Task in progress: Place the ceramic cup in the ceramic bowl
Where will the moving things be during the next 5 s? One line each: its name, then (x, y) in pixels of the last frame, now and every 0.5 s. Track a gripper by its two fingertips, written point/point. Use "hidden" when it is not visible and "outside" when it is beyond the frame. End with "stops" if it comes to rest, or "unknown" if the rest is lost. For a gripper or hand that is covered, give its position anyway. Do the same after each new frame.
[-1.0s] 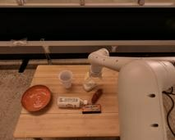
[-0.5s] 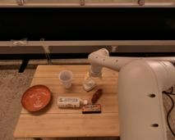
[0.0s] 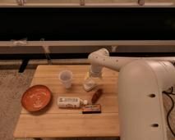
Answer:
white cup: (66, 79) (66, 79) (66, 79) (66, 79) (66, 79) (66, 79) (66, 79) (66, 81) (63, 84) (56, 87) (47, 86)
robot's right gripper: (85, 82)/(101, 80) (85, 82)/(101, 80) (85, 82)/(101, 80) (85, 80)/(100, 78) (75, 78)/(91, 73) (68, 80)/(83, 73) (66, 80)/(80, 73) (68, 80)/(75, 78) (69, 81)/(70, 80) (61, 84)/(62, 84) (52, 82)/(53, 82)

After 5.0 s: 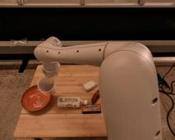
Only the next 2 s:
white cup: (47, 86) (41, 93) (37, 93) (36, 95) (35, 97)
robot's right gripper: (52, 82)/(53, 82) (45, 89)/(47, 87) (35, 95)/(45, 84) (32, 94)/(45, 81) (37, 90)/(50, 77)

